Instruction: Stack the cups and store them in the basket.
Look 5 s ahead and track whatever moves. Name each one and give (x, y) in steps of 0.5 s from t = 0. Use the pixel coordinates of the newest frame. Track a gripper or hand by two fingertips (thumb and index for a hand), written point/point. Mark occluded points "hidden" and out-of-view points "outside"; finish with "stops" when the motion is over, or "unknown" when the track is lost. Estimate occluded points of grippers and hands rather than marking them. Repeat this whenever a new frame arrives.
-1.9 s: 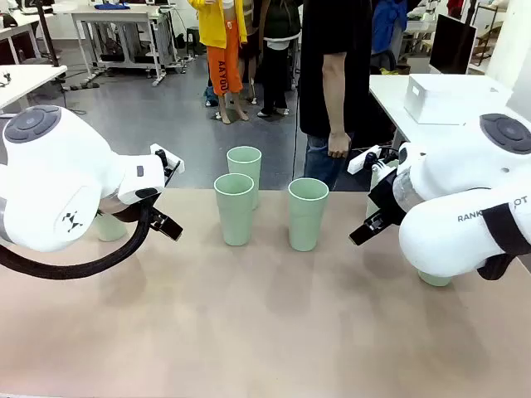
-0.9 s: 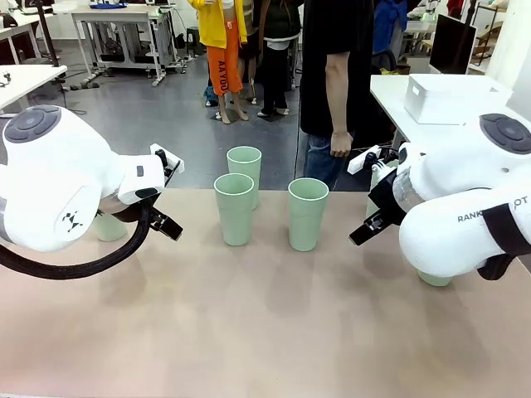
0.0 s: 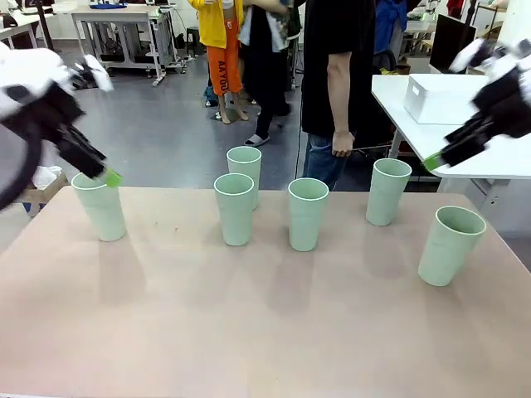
hand on the left: (352, 151)/(348, 154) (352, 151)/(348, 155) (353, 152)/(348, 155) (353, 152)/(348, 155) (353, 152)/(349, 155) (354, 151)/(350, 154) (354, 150)/(349, 154) (354, 150)/(350, 153) (351, 147)/(347, 151) (321, 149)/(317, 151) (282, 160)/(277, 162)
robot's left gripper: (116, 183)/(103, 161) (33, 173)/(42, 146) (3, 184)/(18, 155) outside/(12, 159) outside/(10, 146) outside/(4, 140) stops
robot's right gripper: (448, 143)/(427, 164) (519, 134)/(520, 161) outside outside outside outside stops

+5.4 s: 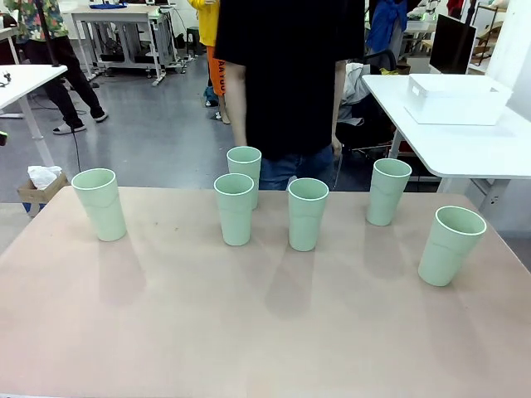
hand on the left: (250, 172)/(245, 177) (229, 172)/(225, 177) (226, 172)/(222, 177) (224, 175)/(218, 178) (224, 178)/(218, 182) (222, 178)/(216, 182) (223, 177)/(218, 181) (225, 175)/(220, 179) stops
hand on the right: (335, 154)/(338, 159) (325, 167)/(329, 172) (322, 173)/(326, 177) (317, 173)/(320, 177) (320, 172)/(323, 176) stops
robot's left gripper: outside/(4, 139) outside/(4, 139) outside/(4, 139) outside/(4, 139) outside/(4, 139) outside/(4, 139) (4, 166)/(19, 134) (25, 178)/(44, 150) (32, 193)/(52, 167) (33, 198)/(53, 174) (36, 197)/(55, 173)
robot's right gripper: outside outside outside outside outside outside outside (507, 154)/outside (502, 179)/(529, 198) (497, 189)/(524, 209) (492, 192)/(520, 213)

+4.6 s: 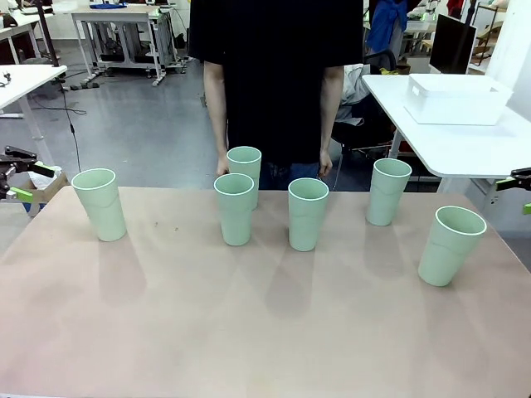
robot's left gripper: (33, 197)/(54, 173) (40, 198)/(58, 174) (55, 205)/(73, 184) (56, 207)/(77, 186) (61, 210)/(82, 189) (64, 211)/(86, 190) (70, 213)/(93, 193) (73, 216)/(97, 195) (80, 218)/(103, 196) (85, 216)/(106, 194) (91, 216)/(111, 194)
robot's right gripper: (497, 189)/(524, 209) (487, 196)/(514, 217) (467, 221)/(496, 245) (461, 231)/(490, 257) (456, 221)/(481, 248) (453, 225)/(477, 251) (449, 229)/(473, 255) (444, 234)/(468, 260) (441, 236)/(466, 262) (439, 237)/(463, 263) (433, 242)/(458, 268)

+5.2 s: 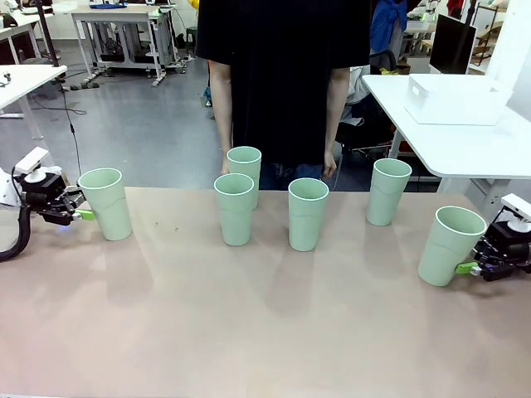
light green plastic cup: (108, 203) (108, 204) (110, 204) (111, 203) (112, 203) (110, 203) (109, 203) (107, 200) (105, 191) (119, 173) (146, 183)
light green plastic cup: (449, 245) (447, 244) (446, 244) (444, 244) (443, 244) (444, 243) (444, 243) (445, 240) (448, 228) (424, 200) (392, 190)
robot's left gripper: (95, 215)/(114, 193) (102, 219)/(120, 196) (107, 218)/(124, 195) (113, 219)/(129, 196) (114, 219)/(130, 196) (117, 219)/(131, 198) (122, 214)/(131, 201) (113, 217)/(128, 196) (110, 205)/(124, 184) (133, 187)/(145, 164) (156, 200)/(166, 176)
robot's right gripper: (431, 243)/(456, 268) (427, 242)/(452, 267) (425, 239)/(448, 264) (422, 239)/(445, 263) (422, 237)/(444, 262) (422, 234)/(442, 257) (423, 239)/(435, 252) (425, 234)/(445, 257) (427, 218)/(448, 241) (394, 186)/(409, 209) (375, 180)/(384, 202)

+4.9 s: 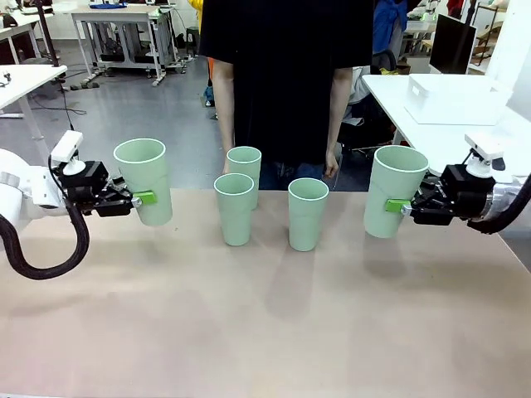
light green plastic cup: (146, 181) (146, 191) stops
light green plastic cup: (244, 177) (244, 177) (244, 177) (244, 177) (244, 177) (240, 165) (236, 152) (190, 130) (132, 106) (143, 163) (141, 167)
light green plastic cup: hidden hidden hidden hidden hidden hidden (382, 152) (396, 129) (413, 100) (402, 153) (402, 163)
hand on the left: (232, 174)/(227, 178) (232, 174)/(227, 178) (234, 155)/(223, 163) (236, 135)/(218, 147) (237, 116)/(213, 131) (242, 122)/(218, 133) (246, 128)/(222, 135) (209, 108)/(174, 96) (161, 81)/(112, 48) (169, 145)/(113, 143) (230, 127)/(190, 118)
hand on the right: (326, 174)/(329, 177) (326, 174)/(329, 177) (340, 164)/(347, 167) (354, 154)/(365, 157) (368, 144)/(383, 147) (370, 139)/(397, 143) (372, 134)/(411, 140) (380, 107)/(429, 99) (388, 75)/(448, 48) (377, 127)/(438, 124) (319, 130)/(351, 118)
robot's left gripper: (156, 197)/(165, 173) (155, 207)/(167, 183) stops

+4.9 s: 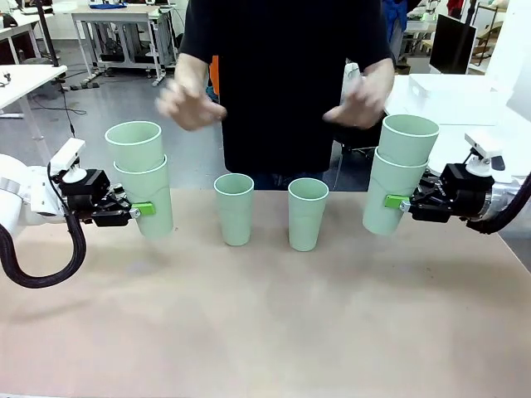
light green plastic cup: (235, 209) (235, 209) (221, 155) (157, 47) (139, 89) (130, 126) (134, 143) stops
light green plastic cup: (306, 214) (306, 214) (323, 159) (391, 57) (405, 92) (412, 123) (410, 137) stops
hand on the left: (224, 114)/(183, 102) (255, 181)/(217, 184) (240, 128)/(197, 129) (188, 39)/(123, 9) (167, 70)/(101, 33) (156, 102)/(92, 66) (169, 131)/(116, 106) (197, 149)/(163, 136) (224, 167)/(210, 165) (242, 179)/(237, 183) (243, 181)/(238, 184)
hand on the right: (325, 117)/(358, 101) (292, 183)/(324, 187) (310, 122)/(347, 125) (366, 24)/(433, 11) (379, 62)/(453, 32) (386, 95)/(462, 57) (378, 121)/(442, 92) (361, 145)/(401, 131) (345, 169)/(360, 169) (346, 186)/(351, 191) (334, 182)/(339, 185)

